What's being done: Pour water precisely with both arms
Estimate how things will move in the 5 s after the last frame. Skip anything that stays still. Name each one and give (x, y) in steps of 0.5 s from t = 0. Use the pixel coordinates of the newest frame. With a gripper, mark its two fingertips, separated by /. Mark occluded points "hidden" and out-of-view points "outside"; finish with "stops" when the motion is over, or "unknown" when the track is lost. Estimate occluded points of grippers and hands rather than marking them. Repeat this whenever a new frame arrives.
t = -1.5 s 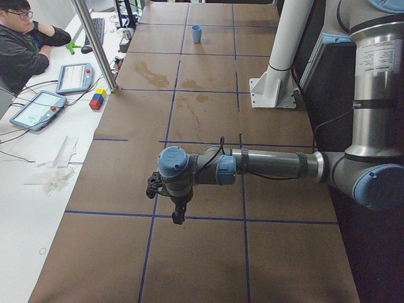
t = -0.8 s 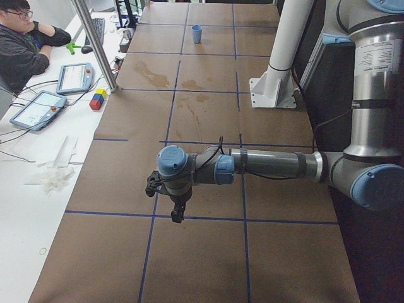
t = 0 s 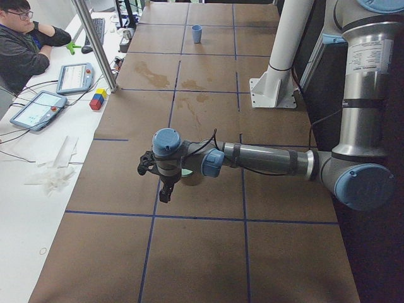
light green bowl: (183, 169) (183, 169) (183, 169) (183, 166) (184, 160) (184, 135) (185, 111) (186, 86) (191, 87) stops
robot's left gripper: (168, 200)/(176, 180) (177, 188)/(180, 170) (186, 183)/(186, 166) (188, 179)/(188, 172) (187, 168)/(187, 168) (175, 134)/(175, 134) (181, 105)/(181, 105) (190, 95)/(190, 95) (194, 95)/(194, 95) (195, 98)/(195, 93) (193, 99)/(193, 87)

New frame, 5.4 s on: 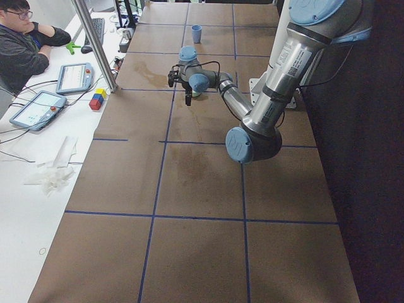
robot's right gripper: (204, 3)/outside (202, 4)/outside (203, 8)/(202, 3) (206, 19)/(205, 13) (205, 27)/(204, 22) (205, 37)/(205, 31) (203, 43)/(202, 36) (201, 43)/(200, 36) (198, 40)/(198, 33) (196, 39)/(196, 33) (194, 41)/(194, 35)

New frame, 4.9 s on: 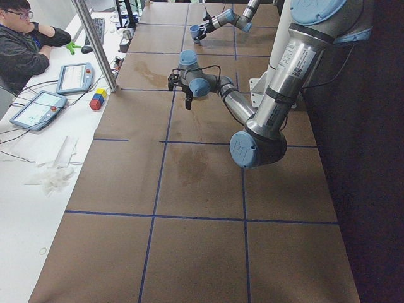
blue cup: (196, 33) (195, 33) (193, 32) (190, 28) (188, 37) (187, 46) (186, 52) hidden hidden hidden hidden
robot's right gripper: (194, 41)/(195, 34) (193, 41)/(193, 35) (191, 38)/(191, 32) (187, 37)/(185, 30) (181, 44)/(180, 36) (181, 56)/(180, 47) (184, 65)/(183, 54) (186, 69)/(184, 57) stops

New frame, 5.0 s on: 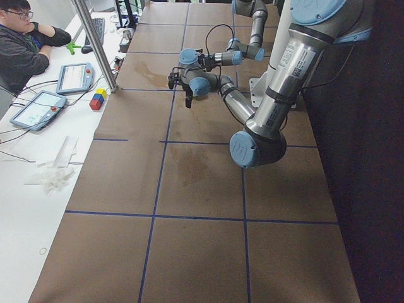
robot's right gripper: (189, 69)/(186, 57) (189, 69)/(186, 57) (189, 69)/(186, 57) (189, 69)/(186, 57) (189, 69)/(186, 57) (188, 68)/(186, 56) (188, 66)/(186, 54) (189, 61)/(189, 52) (190, 50)/(191, 43) (191, 42)/(192, 36) (191, 42)/(191, 36)

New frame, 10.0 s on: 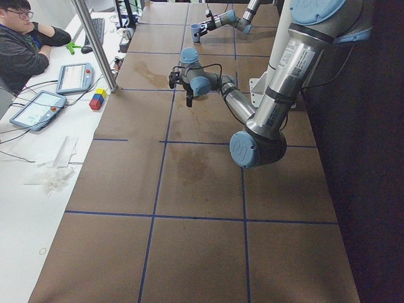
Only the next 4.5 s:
robot's left gripper: (190, 107)/(192, 94) (190, 107)/(192, 94) (190, 107)/(192, 94) (191, 106)/(192, 93) (190, 106)/(192, 93) (190, 104)/(192, 91) (190, 102)/(191, 89) (191, 97)/(191, 85) (194, 96)/(193, 83) (195, 96)/(194, 84)
robot's right gripper: (195, 37)/(195, 32) (198, 39)/(198, 34) (203, 37)/(202, 32) (206, 36)/(205, 31) (210, 30)/(208, 25) (208, 24)/(206, 19) (202, 17)/(201, 12) (201, 12)/(199, 8) (200, 9)/(200, 6) (203, 2)/outside

